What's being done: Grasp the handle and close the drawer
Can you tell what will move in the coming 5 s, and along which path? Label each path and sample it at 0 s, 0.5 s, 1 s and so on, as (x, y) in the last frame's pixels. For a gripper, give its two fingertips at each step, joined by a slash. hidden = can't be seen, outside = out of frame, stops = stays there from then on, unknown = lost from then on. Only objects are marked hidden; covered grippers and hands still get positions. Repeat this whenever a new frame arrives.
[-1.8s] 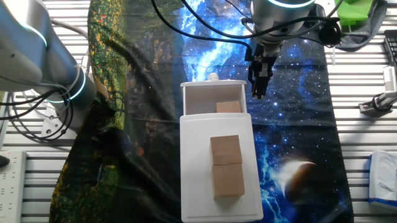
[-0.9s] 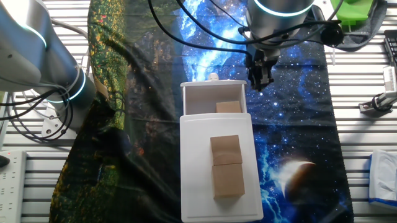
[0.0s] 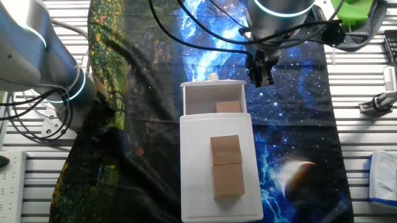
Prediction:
gripper: (252, 81)/(252, 81) (253, 77)/(253, 77) (255, 68)/(255, 68) (257, 60)/(257, 60) (268, 53)/(268, 53) (273, 50)/(273, 50) (273, 51)/(273, 51) (273, 51)/(273, 51) (272, 52)/(272, 52) (272, 52)/(272, 52) (260, 53)/(266, 54)

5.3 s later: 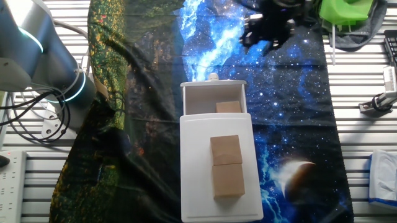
gripper: (244, 55)/(258, 56) (224, 61)/(238, 63) (224, 62)/(238, 63) (225, 62)/(234, 63) (230, 63)/(230, 63) (230, 62)/(230, 62) (230, 63)/(230, 63) (227, 63)/(230, 63) (214, 65)/(221, 66) (209, 69)/(216, 69) (210, 70)/(217, 70)

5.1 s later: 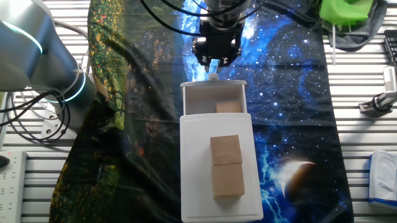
white plastic drawer: (216, 129) (216, 129) (216, 129) (216, 129) (216, 129) (216, 129) (216, 131) (216, 133) (216, 135) (216, 137) (215, 141)
brown cardboard cube: (228, 112) (228, 112) (228, 112) (228, 112) (228, 112) (228, 113) (228, 114) (228, 116) (228, 117) (228, 119) (228, 121)
gripper: (210, 70)/(217, 71) (207, 70)/(221, 71) (207, 74)/(221, 74) (207, 77)/(221, 77) (209, 78)/(219, 78) (210, 78)/(218, 78) (209, 79)/(218, 79) (208, 81)/(217, 81) (209, 82)/(217, 82) (208, 84)/(217, 84) (207, 88)/(216, 88)

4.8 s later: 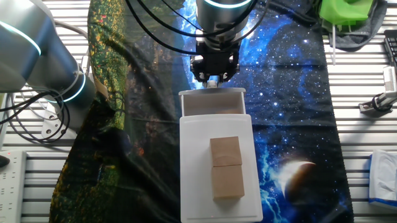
white plastic drawer: (216, 138) (214, 146) (213, 151) (212, 154) (213, 154) (213, 155) (213, 157) (213, 158) (213, 160) (213, 162) (213, 163)
gripper: (208, 86)/(217, 86) (206, 92)/(215, 92) (204, 96)/(213, 96) (203, 99)/(212, 99) (204, 99)/(213, 99) (205, 100)/(214, 100) (205, 101)/(214, 101) (205, 103)/(214, 102) (204, 104)/(213, 103) (203, 106)/(212, 105) (203, 107)/(212, 106)

